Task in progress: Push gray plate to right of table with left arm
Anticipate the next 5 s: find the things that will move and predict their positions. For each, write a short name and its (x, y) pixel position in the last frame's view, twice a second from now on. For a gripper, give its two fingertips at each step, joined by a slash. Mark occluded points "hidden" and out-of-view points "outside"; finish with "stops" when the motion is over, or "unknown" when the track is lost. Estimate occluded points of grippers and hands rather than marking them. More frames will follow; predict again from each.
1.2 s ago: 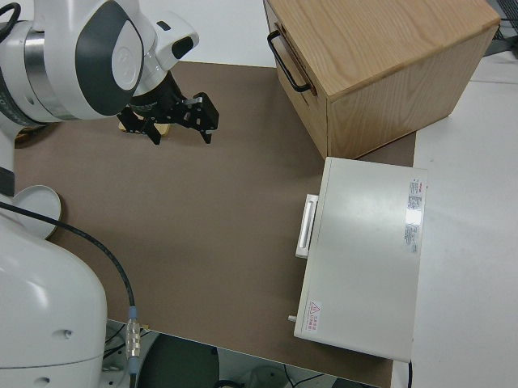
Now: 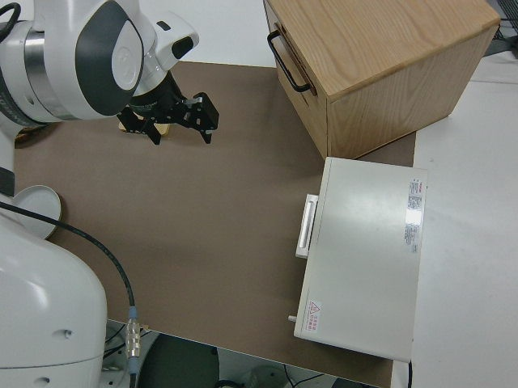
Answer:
gray plate: (32, 214) (32, 214) (32, 214) (32, 214) (32, 213) (34, 210) (35, 207) (39, 205) (42, 203) (52, 201) (87, 201)
left gripper: outside outside outside (11, 211)/(2, 217) (12, 210)/(4, 215) (14, 207)/(8, 212) (16, 205)/(12, 208) (18, 204)/(14, 207) (21, 204)/(17, 207) (29, 204)/(26, 207) (64, 208)/(60, 209)

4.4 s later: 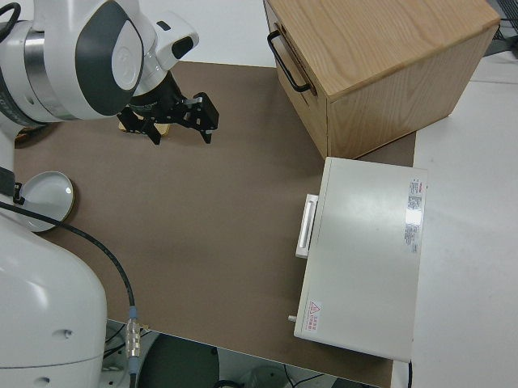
gray plate: (44, 201) (80, 201) (113, 201) (132, 208) (150, 214) (155, 216) stops
left gripper: (23, 204)/(19, 206) (57, 207)/(53, 209) (89, 211)/(86, 212) (108, 219)/(102, 221) (128, 226)/(118, 230) (133, 220)/(109, 228) (111, 200)/(77, 209) (69, 173)/(32, 179) outside outside outside

